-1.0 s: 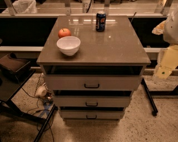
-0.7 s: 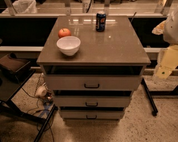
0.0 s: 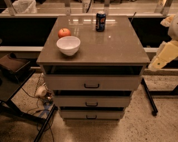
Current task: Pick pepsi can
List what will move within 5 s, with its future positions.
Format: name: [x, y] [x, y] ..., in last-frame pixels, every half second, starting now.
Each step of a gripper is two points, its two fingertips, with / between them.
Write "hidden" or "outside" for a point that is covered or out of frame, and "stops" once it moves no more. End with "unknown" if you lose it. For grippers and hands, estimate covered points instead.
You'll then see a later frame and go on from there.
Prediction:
robot gripper: [152, 70]/[149, 67] [142, 52]/[141, 50] [124, 29]/[125, 27] [118, 14]/[120, 12] [117, 11]/[118, 9] [105, 8]/[106, 6] [93, 10]/[95, 7] [90, 15]/[91, 13] [91, 18]/[93, 16] [90, 20]/[91, 17] [88, 21]/[90, 18]

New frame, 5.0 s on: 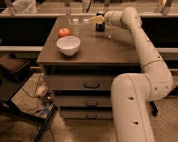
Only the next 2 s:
blue pepsi can: [100, 22] [98, 22] [97, 22] [96, 21] [97, 19]
robot gripper: [88, 21]/[90, 18] [89, 20]/[91, 18] [89, 20]/[92, 18] [89, 19]/[91, 17] [90, 17]/[92, 15]

